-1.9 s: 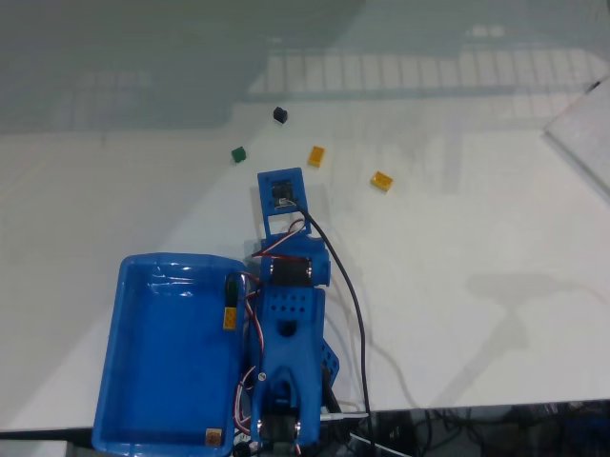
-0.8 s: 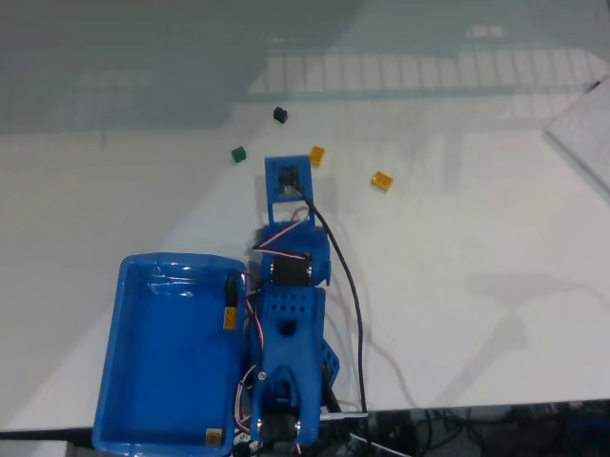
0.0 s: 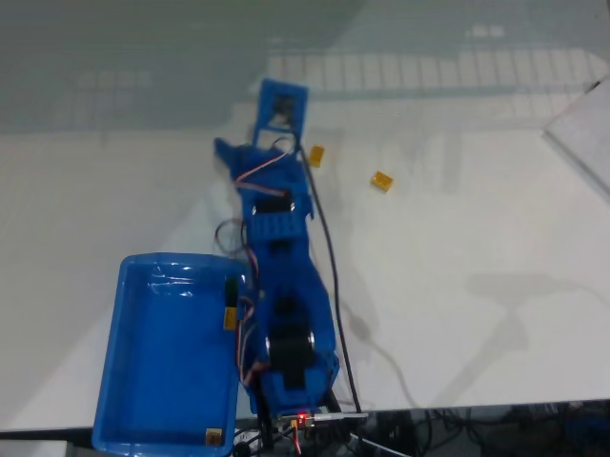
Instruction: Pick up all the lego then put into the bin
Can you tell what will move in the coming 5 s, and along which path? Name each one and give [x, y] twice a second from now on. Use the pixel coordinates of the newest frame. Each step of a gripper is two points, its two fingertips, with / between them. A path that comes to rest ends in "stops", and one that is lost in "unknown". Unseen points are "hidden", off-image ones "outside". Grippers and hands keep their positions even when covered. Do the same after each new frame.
gripper: [270, 146]/[224, 135] [263, 147]/[220, 138] [262, 153]/[224, 148] [261, 154]/[236, 151] [261, 155]/[243, 154] [259, 154]/[253, 154] [245, 124]/[238, 123] [165, 196]/[157, 198] [166, 321]/[160, 328] [169, 321]/[136, 361] [208, 180]/[162, 185]

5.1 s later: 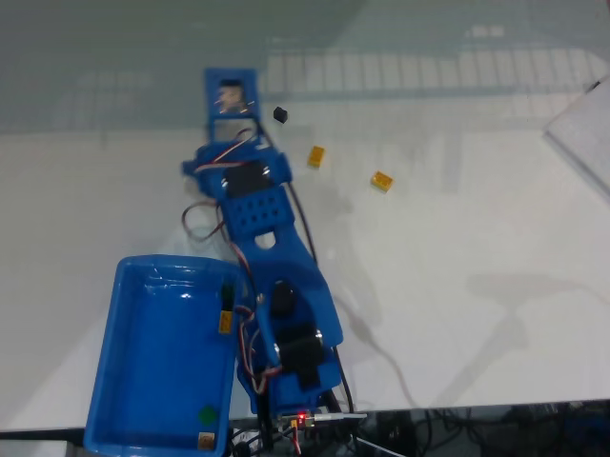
gripper: [235, 159]/[191, 158] [329, 153]/[293, 140] [337, 159]/[303, 149] [336, 160]/[304, 151] [335, 160]/[306, 152] [334, 159]/[322, 156] [330, 155]/[323, 153] [236, 132]/[228, 130] [155, 261]/[147, 265] [175, 322]/[169, 329] [178, 324]/[152, 355]

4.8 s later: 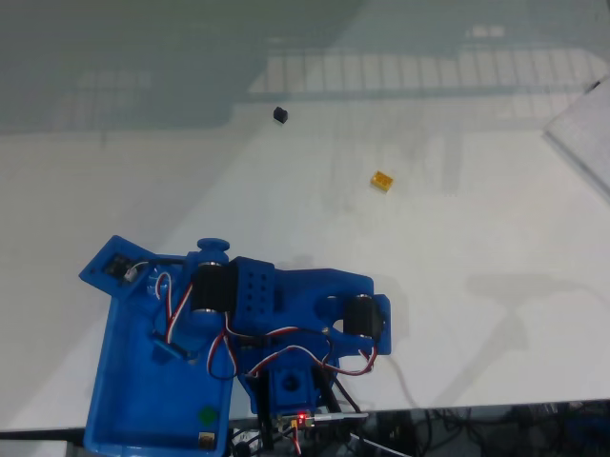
gripper: [177, 324]/[160, 346] [178, 317]/[151, 348] [211, 164]/[175, 171] [284, 119]/[252, 110] [304, 110]/[278, 92] [292, 113]/[267, 96] [289, 116]/[263, 100] [289, 118]/[272, 108] [289, 117]/[276, 110] [289, 119]/[283, 116] [230, 93]/[223, 90]

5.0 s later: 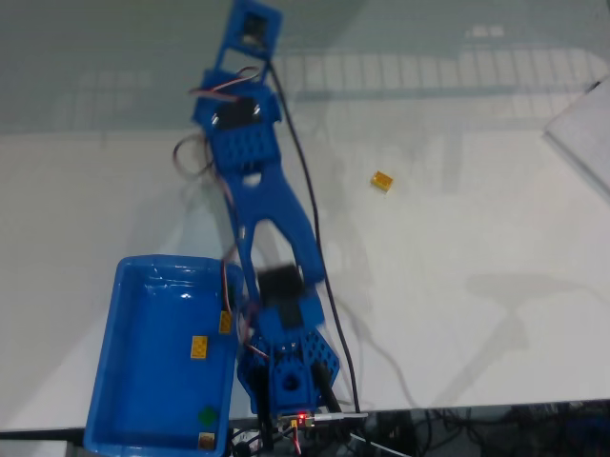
gripper: [230, 93]/[223, 90] [142, 235]/[133, 238] [158, 324]/[152, 331] [159, 325]/[128, 361] [197, 174]/[154, 174] [355, 158]/[321, 141] [394, 174]/[358, 156] [408, 183]/[371, 167] [402, 190]/[365, 174] [400, 187]/[364, 171] [400, 184]/[386, 178]

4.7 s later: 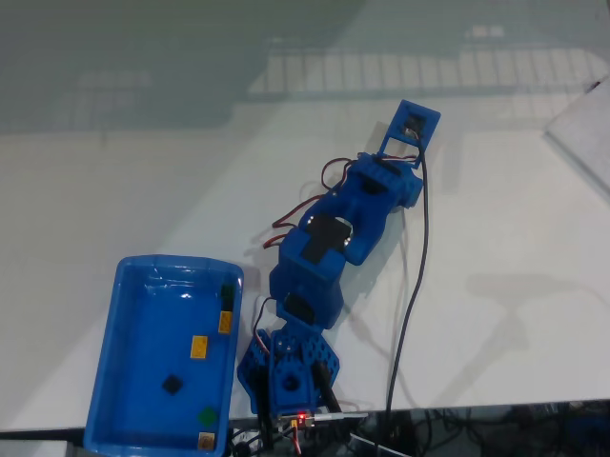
yellow lego brick: hidden hidden hidden hidden hidden [163, 358] [152, 363] stops
gripper: [400, 187]/[365, 171] [401, 185]/[390, 180] [362, 117]/[351, 111] [195, 162]/[180, 162] [148, 321]/[136, 332] [151, 324]/[125, 347] [148, 313]/[116, 340] [227, 150]/[227, 150] [281, 170]/[281, 170] [297, 198]/[297, 198] [298, 239]/[298, 239]

